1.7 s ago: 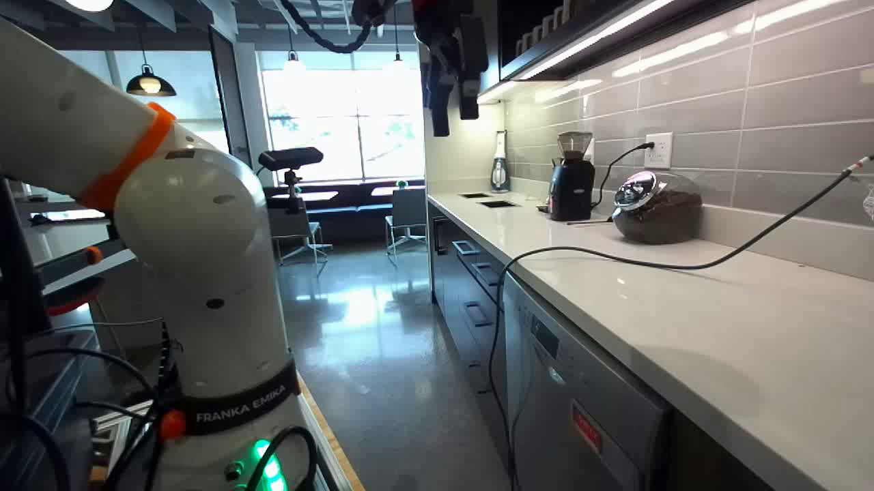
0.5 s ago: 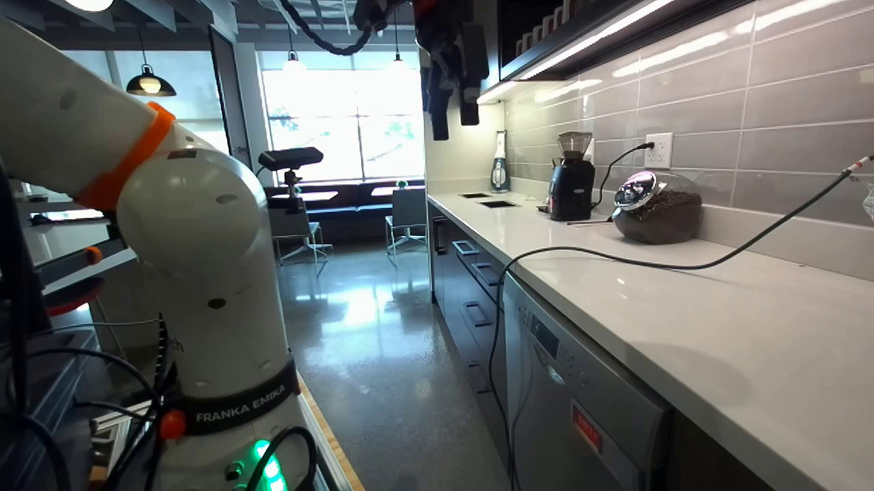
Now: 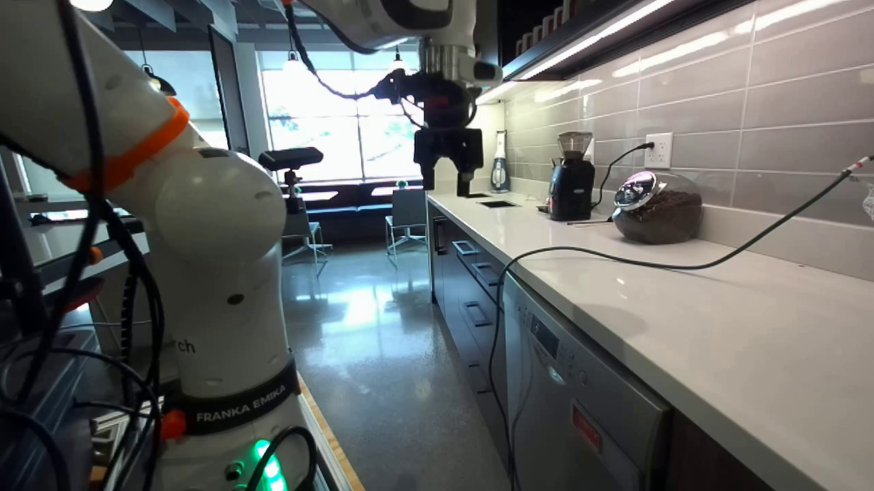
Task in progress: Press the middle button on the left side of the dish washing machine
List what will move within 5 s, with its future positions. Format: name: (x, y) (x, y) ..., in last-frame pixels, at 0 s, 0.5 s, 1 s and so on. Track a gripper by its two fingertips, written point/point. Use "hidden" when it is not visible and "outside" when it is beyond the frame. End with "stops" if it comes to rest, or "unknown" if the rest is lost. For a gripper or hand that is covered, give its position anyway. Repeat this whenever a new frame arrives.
gripper: (465, 198)/(432, 193) (455, 255)/(422, 245) (458, 285)/(429, 274) (458, 288)/(430, 277) (467, 293)/(439, 281) (476, 305)/(450, 293) (493, 309)/(468, 296) (498, 309)/(478, 299) (501, 308)/(495, 305) (504, 307)/(504, 307) (503, 306)/(503, 306)

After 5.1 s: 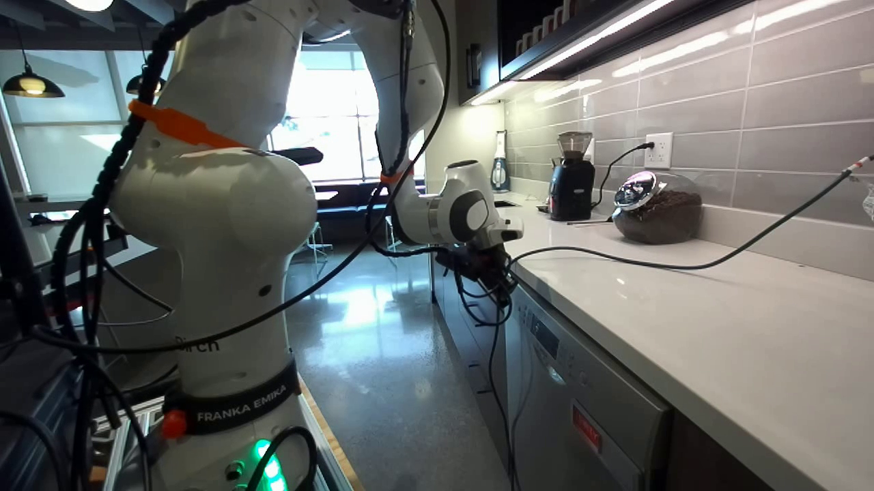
gripper: (504, 306)/(504, 306) (511, 308)/(511, 308) (513, 308)/(512, 308) (512, 308)/(512, 308) (515, 308)/(515, 308) (519, 310)/(519, 310) stops

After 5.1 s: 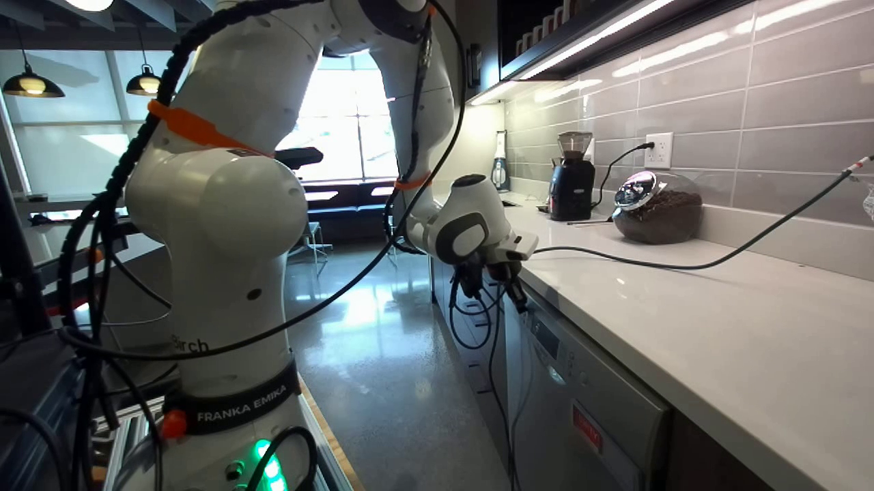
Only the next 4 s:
gripper: (522, 311)/(522, 311) (522, 311)/(522, 311) (522, 311)/(522, 311) (522, 311)/(522, 311) (526, 319)/(526, 319) (533, 328)/(528, 324) (532, 325)/(511, 313) (520, 315)/(491, 301) (506, 307)/(477, 293)

